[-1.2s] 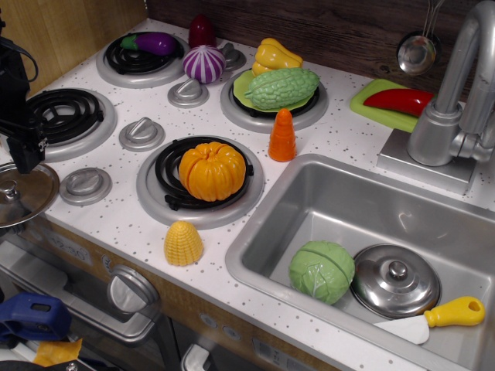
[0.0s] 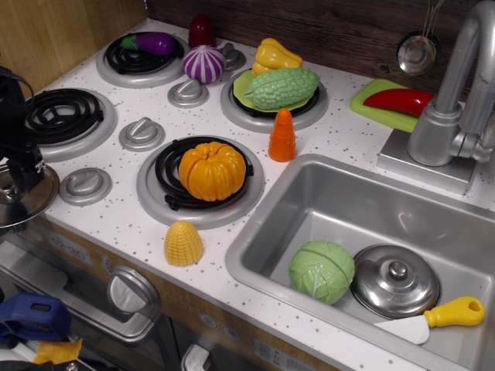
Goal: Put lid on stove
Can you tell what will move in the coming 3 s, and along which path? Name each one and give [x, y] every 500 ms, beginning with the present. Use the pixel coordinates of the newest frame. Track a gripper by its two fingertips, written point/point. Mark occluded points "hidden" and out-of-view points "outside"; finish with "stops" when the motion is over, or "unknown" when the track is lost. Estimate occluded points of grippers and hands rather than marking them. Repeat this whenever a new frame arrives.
silver metal lid: [13, 193] [13, 193] [13, 193] [9, 192] [1, 191] [1, 173] [7, 133]
black robot gripper: [25, 191]/[0, 173] [20, 194]/[0, 181] [16, 197]/[0, 189] [10, 197]/[0, 192] [2, 196]/[0, 190] [1, 177]/[0, 172] [8, 136]/[2, 131]

